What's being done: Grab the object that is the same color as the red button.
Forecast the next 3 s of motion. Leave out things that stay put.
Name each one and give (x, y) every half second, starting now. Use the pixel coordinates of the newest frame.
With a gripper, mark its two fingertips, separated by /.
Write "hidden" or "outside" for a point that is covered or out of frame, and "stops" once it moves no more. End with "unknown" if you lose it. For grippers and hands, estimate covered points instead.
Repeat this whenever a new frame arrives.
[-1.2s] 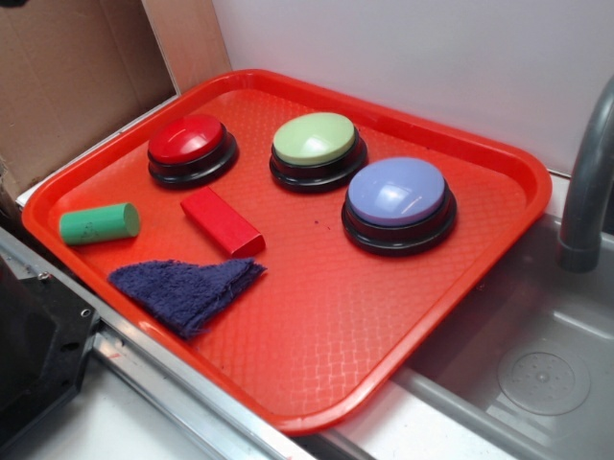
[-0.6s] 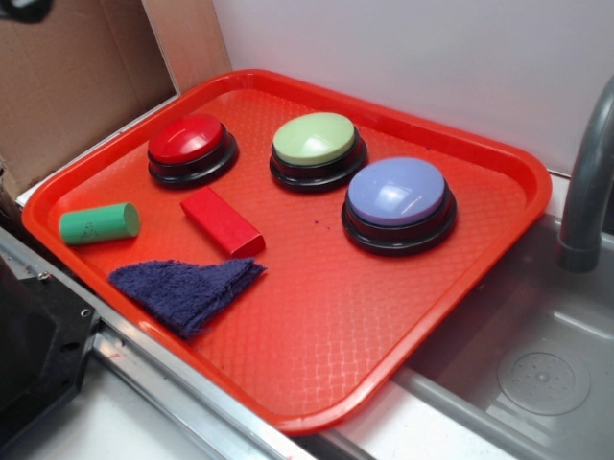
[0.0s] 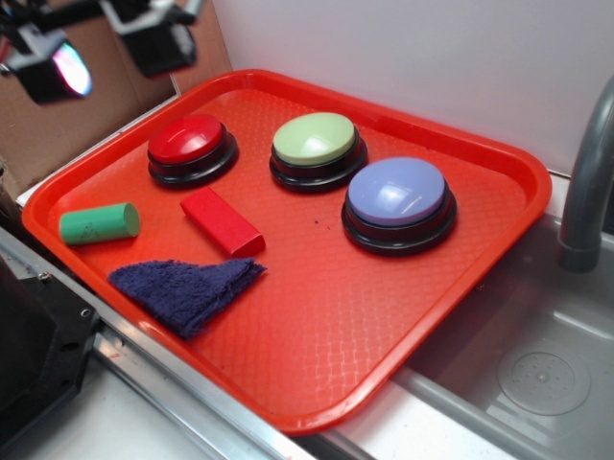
red rectangular block: (223, 223) (224, 223) (229, 222) (234, 221) (237, 220) (208, 154) (198, 97)
robot's right gripper: (96, 96)/(179, 72) (180, 184)/(255, 148) (211, 234)/(279, 202) (224, 253)/(287, 220) (231, 250)/(283, 227) (209, 186)/(264, 178) (182, 107)/(228, 107)

